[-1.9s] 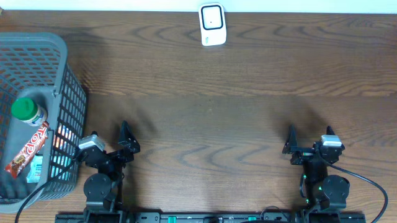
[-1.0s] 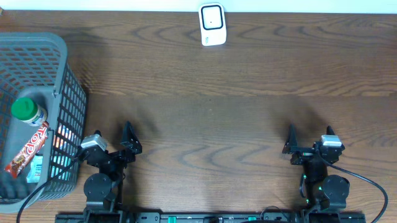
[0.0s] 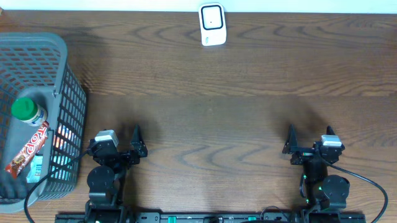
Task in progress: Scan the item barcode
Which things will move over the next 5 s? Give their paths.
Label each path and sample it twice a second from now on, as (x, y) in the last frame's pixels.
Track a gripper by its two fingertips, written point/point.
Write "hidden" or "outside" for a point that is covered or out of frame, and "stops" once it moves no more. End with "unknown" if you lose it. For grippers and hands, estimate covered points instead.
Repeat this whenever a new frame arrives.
jar with green lid: (29, 111) (29, 111) (29, 111) hidden (29, 111) (29, 111) (30, 111) (37, 104) (64, 71) (92, 37) (194, 83)
robot's left gripper: (106, 131)/(135, 126) (95, 129)/(130, 126) (95, 133)/(133, 132) (49, 109)/(91, 90) outside/(5, 84) outside/(17, 86) (13, 118)/(35, 96) (25, 120)/(40, 106) (4, 107)/(20, 89) (103, 42)/(122, 35) (185, 93)/(206, 82)

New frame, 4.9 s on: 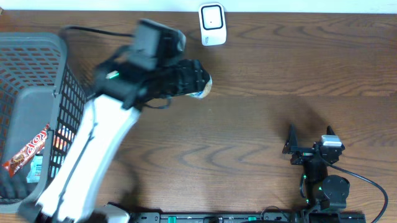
jar with green lid: (194, 83) hidden hidden (225, 119) stops
robot's left gripper: (184, 86)/(205, 78) (198, 114)/(207, 97) (216, 127)/(221, 107) (201, 121)/(216, 93) (7, 119)/(17, 73) (11, 158)/(7, 122) (51, 133)/(43, 109) (70, 137)/(59, 119) (70, 150)/(59, 132) (66, 146)/(58, 133) (56, 144)/(51, 132)

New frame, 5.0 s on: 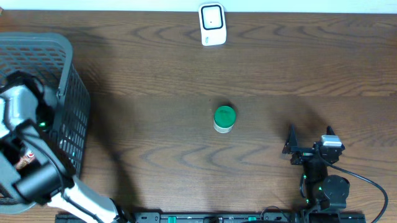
small orange and white pack: hidden hidden hidden (128, 79) (158, 99) (178, 113) (181, 117) (185, 122) stops
robot's left gripper: (56, 144)/(51, 132) (8, 124)/outside (43, 92)/(36, 73) (122, 81)/(134, 67) (159, 99)/(175, 94) (170, 107)/(184, 104) (173, 125)/(182, 114) (180, 130)/(185, 111) (128, 73)/(155, 48) outside (21, 166)/(21, 131)

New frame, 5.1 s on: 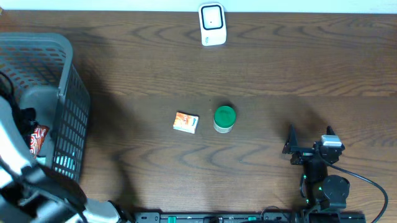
light teal packet: (51, 169) (51, 169) (51, 169) (51, 169) (38, 149) (29, 132) (61, 97) (176, 94) (219, 89) (222, 89) (225, 89)
robot's left gripper: (26, 165)/(28, 134) (44, 169)/(50, 146) (46, 174)/(54, 152) (52, 182)/(54, 178) (45, 170)/(46, 169) (19, 129)/(19, 127) (30, 103)/(30, 101) (162, 59)/(163, 58) (179, 64)/(180, 63) (181, 61)/(196, 54) (186, 65)/(215, 69)

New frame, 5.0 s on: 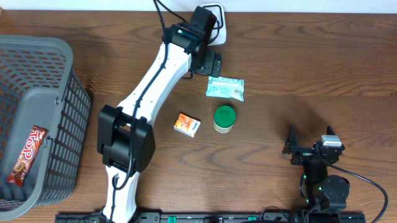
jar with green lid: (225, 119) (225, 119) (225, 119) (225, 119) (225, 119) (223, 123) (221, 126) stops
light teal packet: (225, 89) (225, 89) (225, 89) (225, 89) (241, 107) (244, 115) (241, 116) stops
robot's left gripper: (186, 65)/(215, 69) (208, 68)/(234, 77) (210, 72)/(237, 75) (216, 74)/(226, 72) (228, 84)/(233, 83) (241, 99)/(254, 100) (185, 49)/(218, 52) (21, 101)/(53, 75) outside/(17, 124) (23, 150)/(51, 128) (31, 160)/(57, 139)

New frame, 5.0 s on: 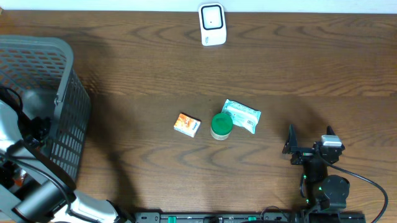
robot's left gripper: (30, 160)/(56, 139) (23, 154)/(51, 136) (10, 143)/(40, 127) (20, 148)/(50, 137) (21, 146)/(51, 137) (32, 141)/(50, 135) (42, 135)/(46, 133) (26, 142)/(48, 129) (25, 150)/(38, 123) (38, 170)/(36, 144) (51, 179)/(36, 160)

